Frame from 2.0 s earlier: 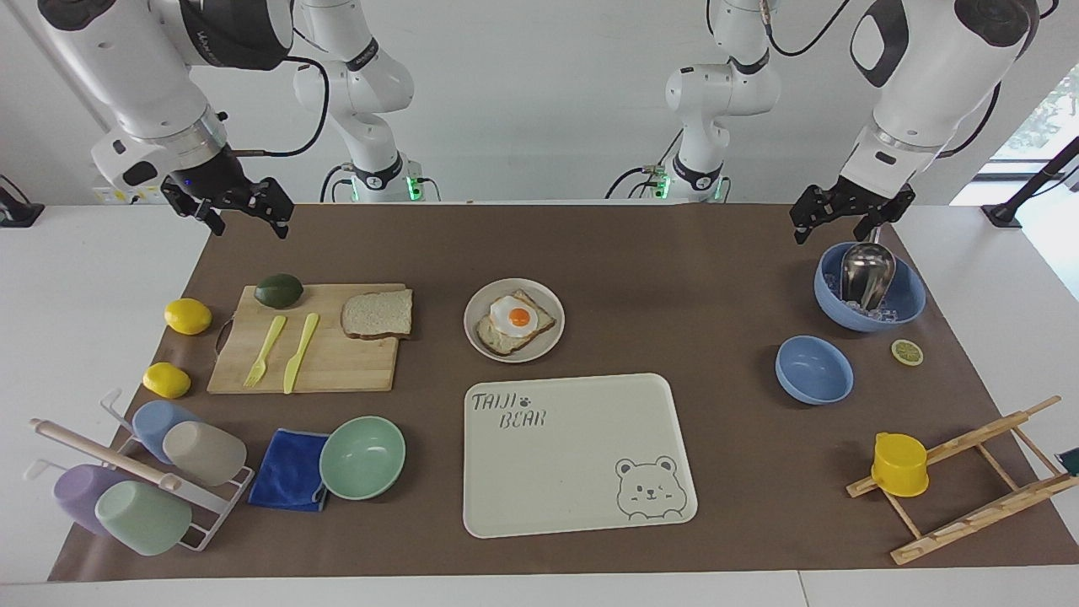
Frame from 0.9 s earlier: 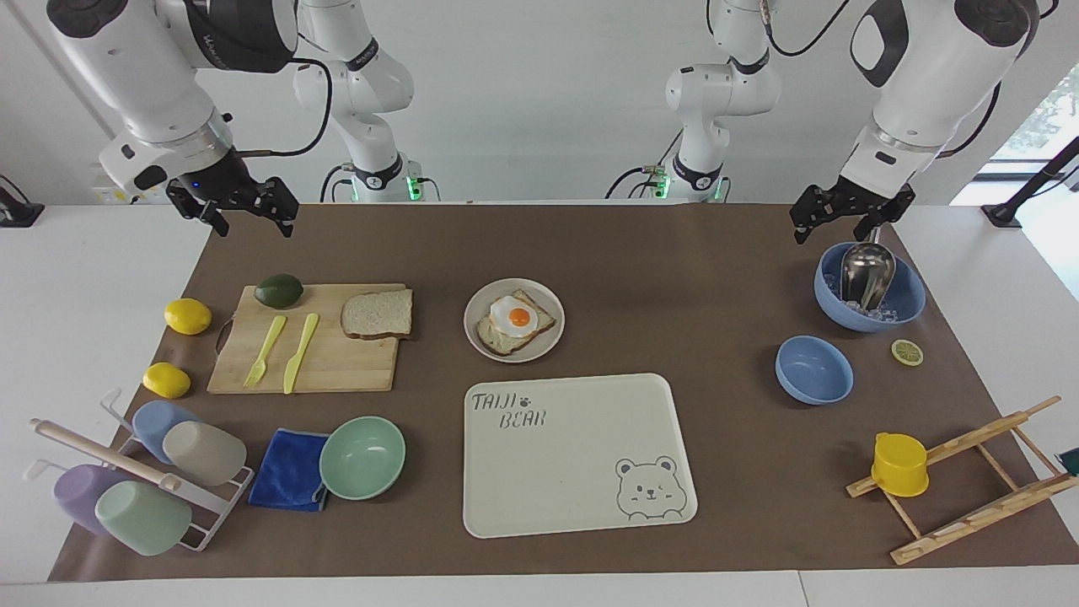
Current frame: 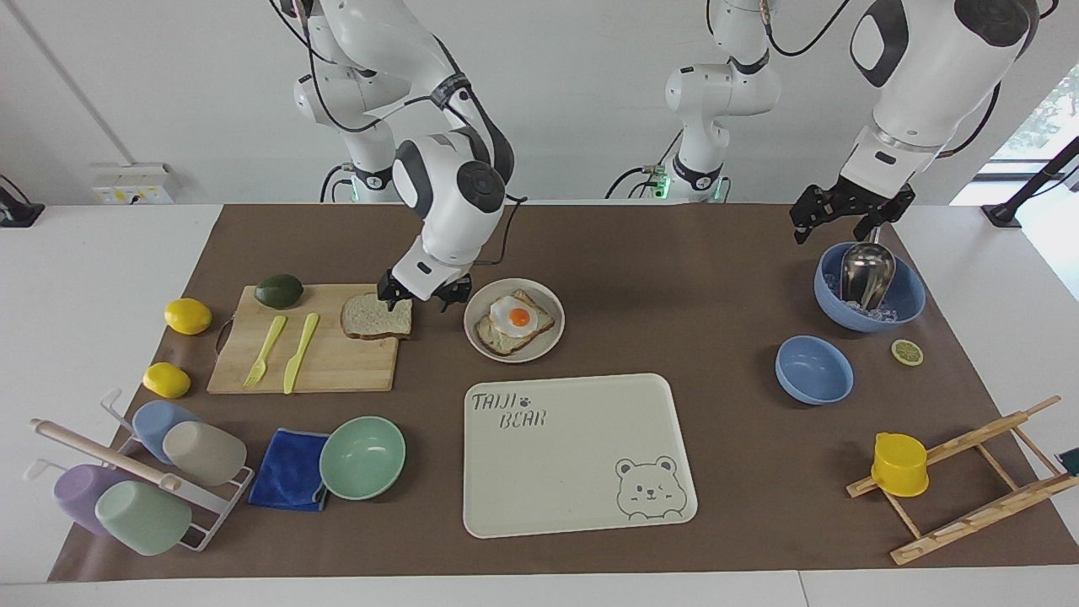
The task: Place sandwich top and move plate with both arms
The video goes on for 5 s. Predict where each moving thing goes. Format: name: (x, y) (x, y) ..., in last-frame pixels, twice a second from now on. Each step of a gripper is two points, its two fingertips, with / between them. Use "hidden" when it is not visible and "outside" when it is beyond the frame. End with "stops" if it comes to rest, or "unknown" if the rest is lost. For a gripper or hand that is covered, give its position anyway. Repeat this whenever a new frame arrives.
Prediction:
plain bread slice: (378, 314) (378, 314) (378, 314) (377, 314) (372, 315) (390, 310) (458, 293) (488, 300) (497, 314) stops
robot's right gripper: (391, 307)/(439, 309) (390, 310)/(431, 312) (386, 310)/(427, 315) (382, 311)/(416, 316) (388, 312)/(407, 315) (401, 306)/(408, 307) (477, 279)/(480, 280) (511, 289)/(514, 289) (517, 305)/(521, 306) (523, 308)/(526, 309) (517, 307)/(538, 311)

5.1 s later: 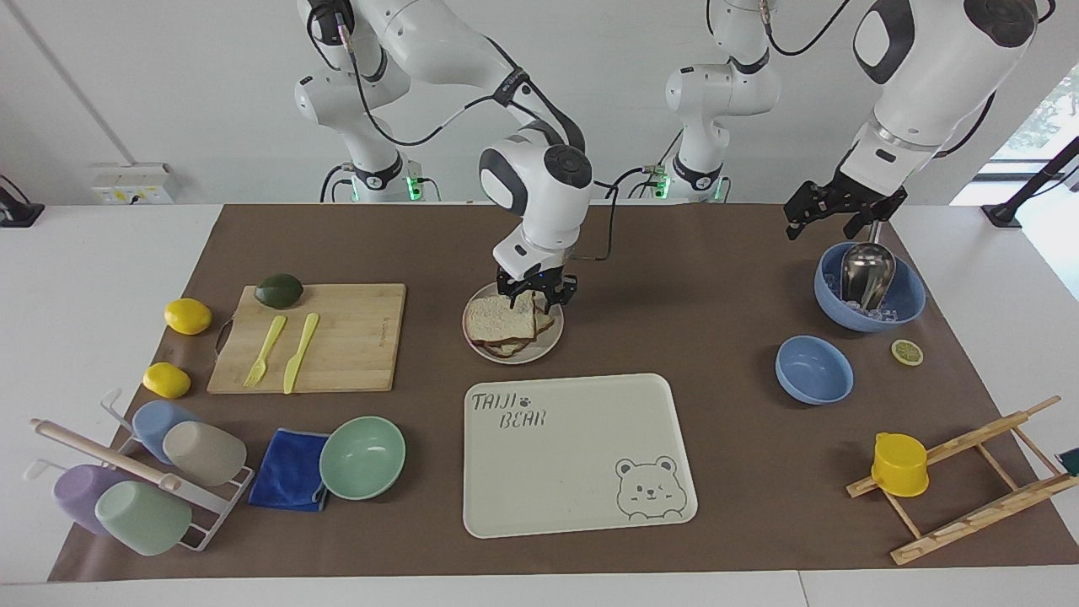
plain bread slice: (501, 317) (501, 317) (501, 317) (501, 317) (501, 317) (501, 317) (501, 317) (505, 320) (520, 326) (559, 358) (586, 416)
round beige plate: (514, 320) (514, 320) (514, 320) (514, 320) (514, 320) (514, 320) (514, 320) (518, 323) (531, 329) (570, 357) (596, 415)
bread slice with fried egg: (514, 322) (514, 322) (514, 322) (514, 322) (514, 322) (514, 322) (514, 322) (519, 325) (533, 333) (572, 363) (597, 419)
robot's left gripper: (795, 235)/(848, 233) (765, 259)/(813, 259) (649, 303)/(693, 303) (579, 325)/(619, 327) (558, 327)/(596, 329) (553, 322)/(579, 325) (553, 318)/(567, 319) (559, 318)/(560, 318) (578, 321)/(579, 321) (620, 335)/(621, 335) (648, 397)/(649, 397)
robot's right gripper: (513, 306)/(543, 311) (441, 298)/(491, 307) (324, 274)/(378, 280) (290, 243)/(346, 248) (276, 224)/(332, 229) (270, 226)/(325, 232) (223, 224)/(279, 228) (221, 230)/(279, 233) stops

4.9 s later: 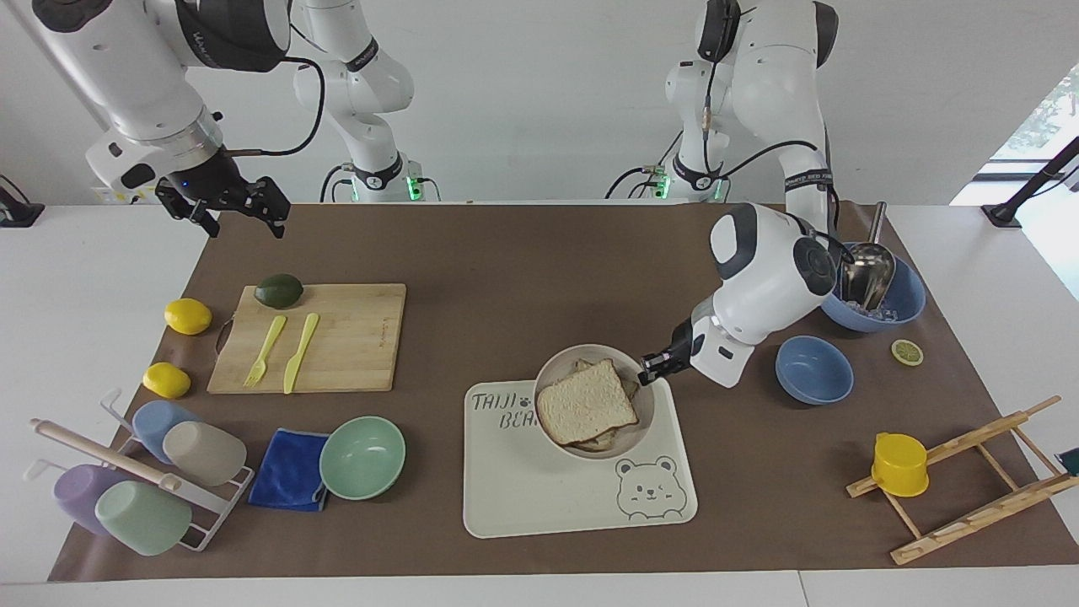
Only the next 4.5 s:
plain bread slice: (585, 403) (588, 449) stops
round beige plate: (595, 401) (597, 447) stops
bread slice with fried egg: (597, 406) (598, 450) stops
robot's left gripper: (644, 380)/(645, 379) (644, 422)/(645, 421) (637, 424)/(647, 420) (667, 409)/(703, 396) (754, 366)/(796, 349) (795, 296)/(841, 282) (802, 236)/(855, 228) stops

